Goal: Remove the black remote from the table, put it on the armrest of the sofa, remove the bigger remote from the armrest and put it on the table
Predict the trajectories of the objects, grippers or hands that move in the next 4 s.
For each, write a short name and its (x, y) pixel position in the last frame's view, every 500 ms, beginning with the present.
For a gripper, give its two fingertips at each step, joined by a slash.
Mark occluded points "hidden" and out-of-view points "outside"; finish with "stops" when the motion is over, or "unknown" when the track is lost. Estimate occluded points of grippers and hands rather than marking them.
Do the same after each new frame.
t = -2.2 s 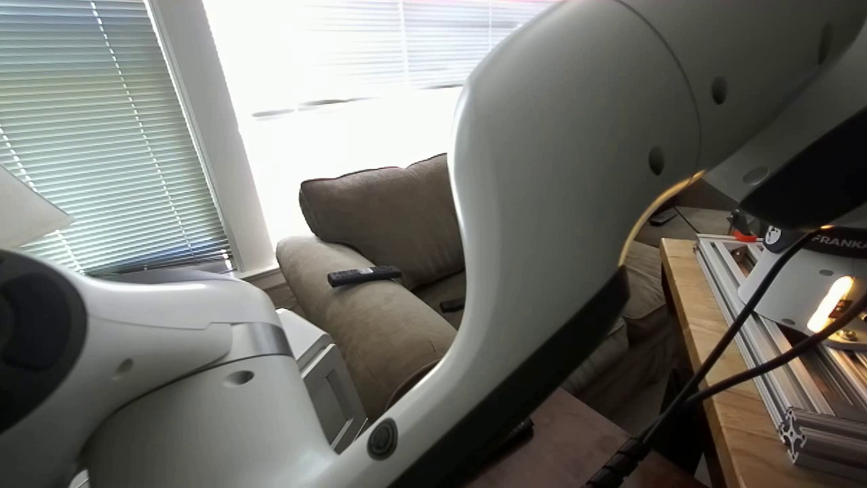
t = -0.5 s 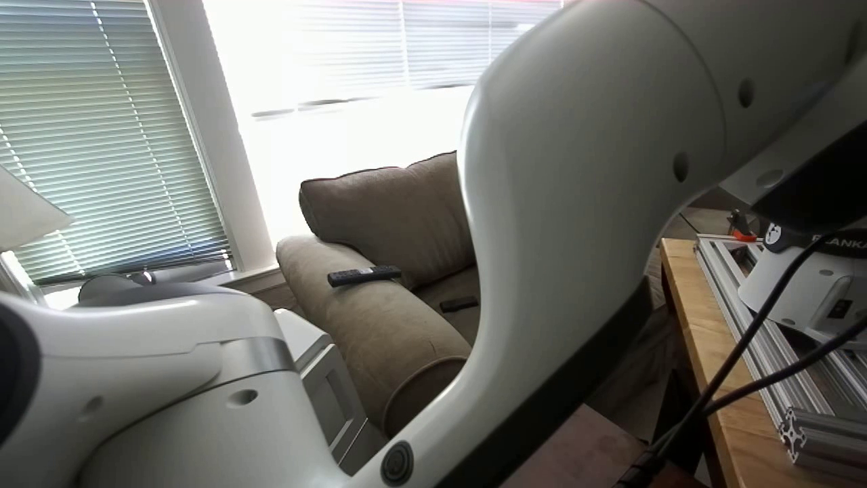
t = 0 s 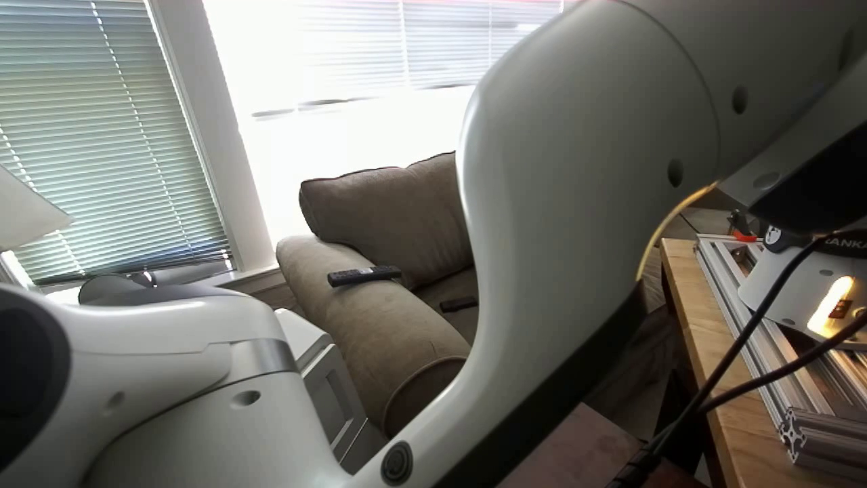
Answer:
gripper: outside outside outside outside outside (127, 184)/(67, 208) (254, 156)/(211, 190) (366, 165)/(333, 194) (468, 173)/(441, 201)

